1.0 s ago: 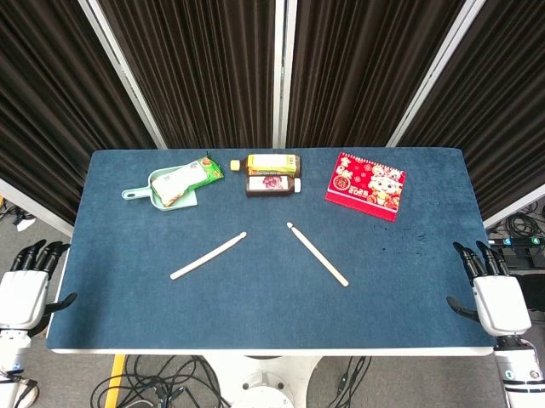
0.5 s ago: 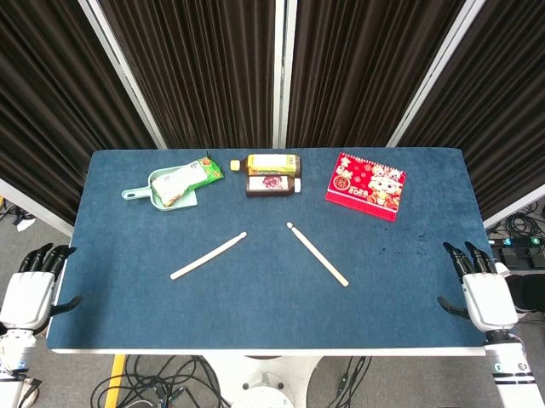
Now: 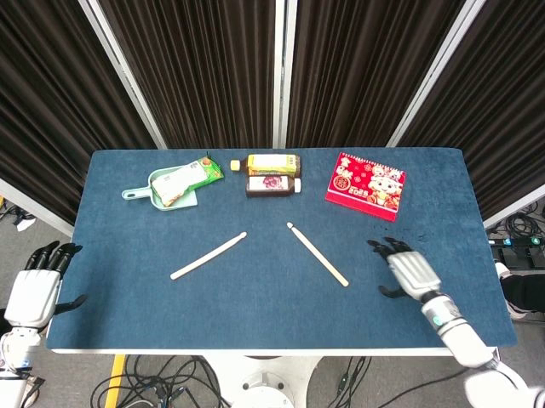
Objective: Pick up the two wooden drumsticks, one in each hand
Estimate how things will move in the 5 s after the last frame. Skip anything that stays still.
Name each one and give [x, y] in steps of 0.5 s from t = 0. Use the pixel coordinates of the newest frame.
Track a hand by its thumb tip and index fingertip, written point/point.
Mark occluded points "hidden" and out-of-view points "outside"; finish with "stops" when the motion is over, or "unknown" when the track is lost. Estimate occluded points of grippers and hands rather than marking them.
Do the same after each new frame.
wooden drumstick: [318, 254] [318, 254] [316, 253] [318, 244] [318, 242] [318, 242] [318, 242] [318, 245] [324, 236] [358, 212] [371, 217]
left robot hand: [86, 297]/[82, 247] [84, 300]/[79, 249] [84, 299]/[79, 249] [86, 297]/[81, 248] [85, 299]/[81, 249] [84, 300]/[80, 250] [84, 301]/[79, 251] [83, 301]/[79, 251] [109, 277]/[109, 233] [159, 266]/[159, 239] [182, 274]/[184, 253]
right robot hand: [380, 287]/[368, 241] [340, 286]/[328, 239] [346, 277]/[335, 233] [356, 257]/[347, 225] [346, 257]/[340, 239] [345, 256]/[340, 242] [344, 257]/[339, 242] [343, 255]/[337, 242] [351, 244]/[346, 231] [386, 224]/[382, 210] [397, 230]/[393, 217]

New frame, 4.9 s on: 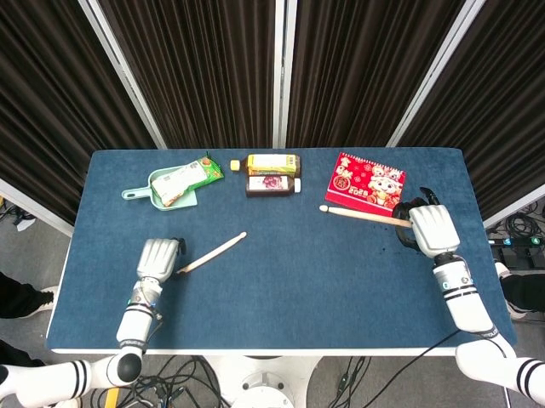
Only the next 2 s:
wooden drumstick: [371, 217] [370, 220] [370, 222] [373, 226] [381, 231]
right robot hand: [398, 229]/[393, 217] [395, 232]/[392, 218] [395, 234]/[392, 220] [397, 239]/[394, 225] [402, 245]/[399, 232]

